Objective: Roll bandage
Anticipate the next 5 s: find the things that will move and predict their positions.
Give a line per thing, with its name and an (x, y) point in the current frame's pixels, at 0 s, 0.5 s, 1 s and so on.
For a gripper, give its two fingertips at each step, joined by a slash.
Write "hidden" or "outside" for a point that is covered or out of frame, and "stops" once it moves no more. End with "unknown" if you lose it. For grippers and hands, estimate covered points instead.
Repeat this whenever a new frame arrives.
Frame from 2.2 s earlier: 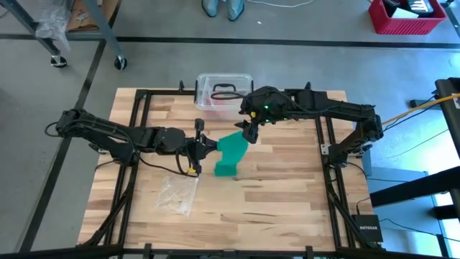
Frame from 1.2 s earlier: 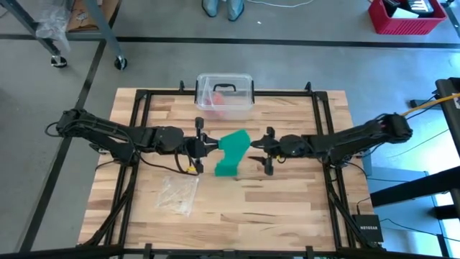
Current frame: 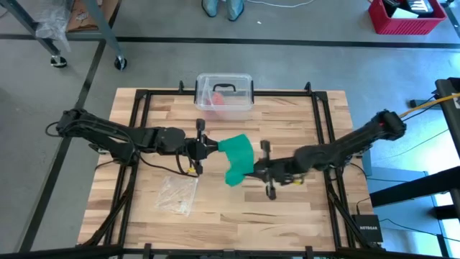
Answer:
green bandage: (239, 158) (244, 132) (245, 115) (244, 125) (244, 128) (244, 127) (241, 131) (238, 133) (232, 151) (236, 152) (240, 148)
robot's left gripper: (224, 146)/(224, 147) (226, 153)/(226, 154) (225, 163)/(225, 164) (226, 161)/(226, 162) (223, 163)/(223, 164) (223, 167)/(222, 167) (222, 164)/(221, 164) (221, 163)/(221, 163) (220, 162)/(220, 163) (226, 156)/(226, 156) (230, 143)/(230, 144)
robot's right gripper: (241, 173)/(241, 173) (259, 89)/(259, 88) (253, 56)/(256, 53) (249, 88)/(258, 77) (254, 104)/(263, 95) (253, 85)/(264, 76) (249, 104)/(257, 92) (242, 91)/(251, 80) (251, 119)/(257, 108) (262, 144)/(263, 130) (254, 148)/(256, 134)

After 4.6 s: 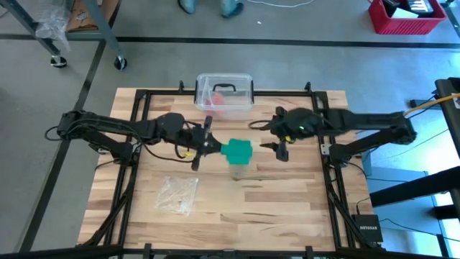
green bandage: (237, 151) (241, 147) (241, 149) (239, 149) (238, 144) (237, 142) (236, 144) stops
robot's left gripper: (228, 151)/(228, 151) (231, 143)/(230, 144) (231, 144)/(230, 144) (230, 149)/(230, 149) (228, 141)/(228, 142) (221, 137)/(221, 138) (224, 137)/(224, 138) (223, 139)/(223, 139) stops
robot's right gripper: (260, 145)/(261, 130) (255, 150)/(256, 136) (250, 153)/(250, 138) (245, 140)/(245, 140) (245, 142)/(245, 142) (241, 145)/(242, 145) (239, 147)/(240, 140) (245, 155)/(245, 144) (242, 158)/(242, 147) (234, 158)/(235, 149) (236, 156)/(236, 155)

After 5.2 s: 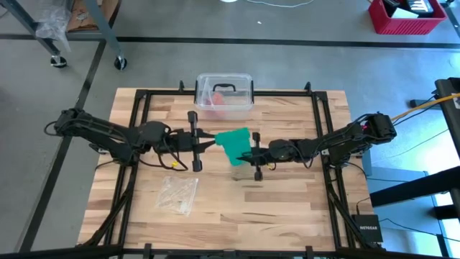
green bandage: (235, 145) (236, 150) (239, 154) (241, 159) (239, 138) (235, 128) (233, 135) (231, 138) (231, 137) (232, 133) (232, 130)
robot's left gripper: (223, 138)/(223, 139) (218, 129)/(218, 129) (224, 128)/(224, 129) (229, 136)/(229, 136) (229, 138)/(229, 139) (229, 150)/(229, 150) (227, 154)/(227, 155) (224, 153)/(224, 154) (228, 153)/(227, 153) (226, 148)/(226, 148) (226, 145)/(226, 146)
robot's right gripper: (236, 159)/(236, 158) (241, 178)/(241, 178) (236, 182)/(236, 182) (236, 168)/(236, 168) (231, 113)/(232, 113) (230, 86)/(230, 85) (221, 107)/(223, 102) (220, 121)/(224, 109) (222, 123)/(226, 111) (225, 121)/(229, 109) (219, 105)/(225, 93)

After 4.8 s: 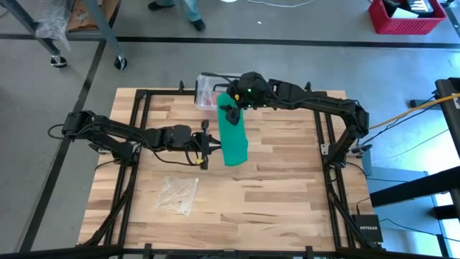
green bandage: (232, 130) (233, 129) (233, 130) (233, 143) (234, 147) (235, 148) (235, 150) (235, 151) (237, 140) (240, 134) (245, 138)
robot's left gripper: (227, 146)/(227, 147) (226, 146)/(226, 146) (226, 146)/(226, 146) (226, 146)/(226, 147) (226, 147)/(226, 147) (227, 148)/(227, 149) (227, 148)/(227, 149) (227, 148)/(227, 149) (227, 149)/(226, 150) (224, 164)/(224, 164) (222, 149)/(222, 149)
robot's right gripper: (220, 107)/(226, 94) (219, 101)/(226, 89) (226, 116)/(230, 106) (248, 116)/(252, 105) (251, 121)/(254, 107) (256, 157)/(255, 143) (250, 164)/(250, 151) (244, 161)/(244, 156) (241, 137)/(241, 136) (249, 106)/(251, 104) (254, 122)/(258, 110)

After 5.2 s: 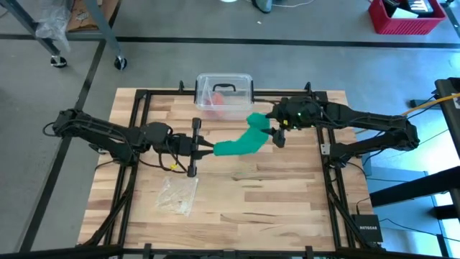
green bandage: (247, 139) (233, 150) (231, 142) (231, 144) (231, 145) (231, 145) (226, 148) (220, 151) (217, 151) (222, 149) (230, 154)
robot's left gripper: (222, 149)/(222, 149) (222, 149)/(222, 150) (222, 138)/(223, 138) (223, 138)/(223, 139) (222, 139)/(223, 139) (222, 139)/(223, 140) (222, 144)/(222, 145) (197, 163)/(197, 164) (204, 135)/(204, 136) (204, 132)/(204, 133) (208, 130)/(208, 131)
robot's right gripper: (261, 131)/(264, 118) (261, 143)/(263, 132) (256, 144)/(255, 132) (241, 149)/(241, 138) (236, 153)/(236, 140) (226, 155)/(227, 142) (227, 149)/(227, 148) (228, 148)/(228, 147) (226, 163)/(226, 163) (233, 177)/(233, 177) (237, 176)/(237, 176)

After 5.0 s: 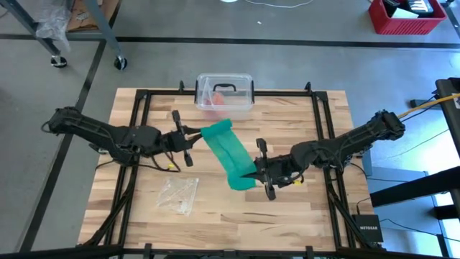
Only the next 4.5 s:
green bandage: (230, 154) (241, 155) (236, 126) (234, 131) (233, 135) (234, 134) (233, 131) (233, 134) (232, 145) (237, 144)
robot's left gripper: (208, 130)/(208, 131) (222, 143)/(222, 144) (225, 149)/(225, 149) (225, 150)/(225, 150) (226, 151)/(226, 151) (225, 146)/(225, 146) (224, 146)/(224, 146) (223, 144)/(223, 145) (223, 144)/(223, 145) (227, 143)/(227, 144)
robot's right gripper: (237, 176)/(237, 176) (236, 147)/(236, 147) (231, 97)/(231, 97) (221, 101)/(221, 100) (221, 120)/(224, 111) (228, 123)/(232, 113) (224, 120)/(229, 111) (223, 119)/(229, 111) (242, 118)/(246, 107) (259, 124)/(261, 112)

